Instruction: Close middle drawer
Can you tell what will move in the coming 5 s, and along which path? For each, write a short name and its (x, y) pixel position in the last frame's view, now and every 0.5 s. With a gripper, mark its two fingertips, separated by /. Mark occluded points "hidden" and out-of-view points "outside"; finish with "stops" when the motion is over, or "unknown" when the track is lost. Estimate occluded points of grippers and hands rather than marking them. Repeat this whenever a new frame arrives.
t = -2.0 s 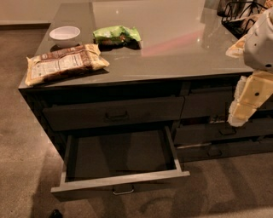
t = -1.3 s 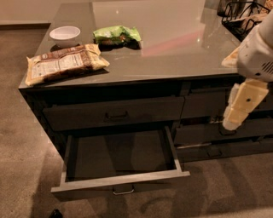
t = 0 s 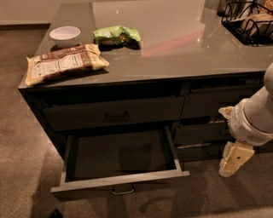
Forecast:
robot gripper: (219, 110)/(224, 174) (212, 120)/(217, 182) (192, 151)/(199, 207) (181, 162)/(192, 215) (168, 179)/(181, 216) (160, 198)/(171, 216) (163, 212)/(164, 216) (159, 204)/(161, 207) (155, 198)/(157, 201) (152, 194)/(153, 197) (150, 188)/(151, 191)

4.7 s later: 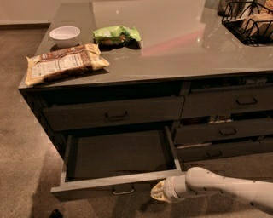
dark gray drawer with metal handle: (121, 163) (120, 160) (120, 155) (120, 150) (119, 144) (119, 144) (119, 144) (119, 144) (119, 141) (119, 138) (119, 134)
robot gripper: (151, 193)/(152, 196) (149, 186)/(150, 189) (148, 177)/(149, 180) (148, 168)/(149, 170) (147, 158)/(148, 161) (144, 162)/(144, 165) (140, 164)/(141, 166) (138, 163)/(138, 166) (136, 158)/(136, 161) (134, 152)/(134, 155) (131, 147)/(132, 149)

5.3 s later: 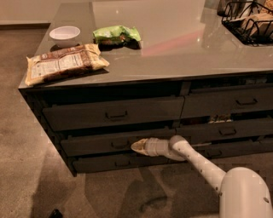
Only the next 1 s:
robot gripper: (131, 146)/(132, 148) (133, 147)/(133, 149) (136, 151)/(136, 154)

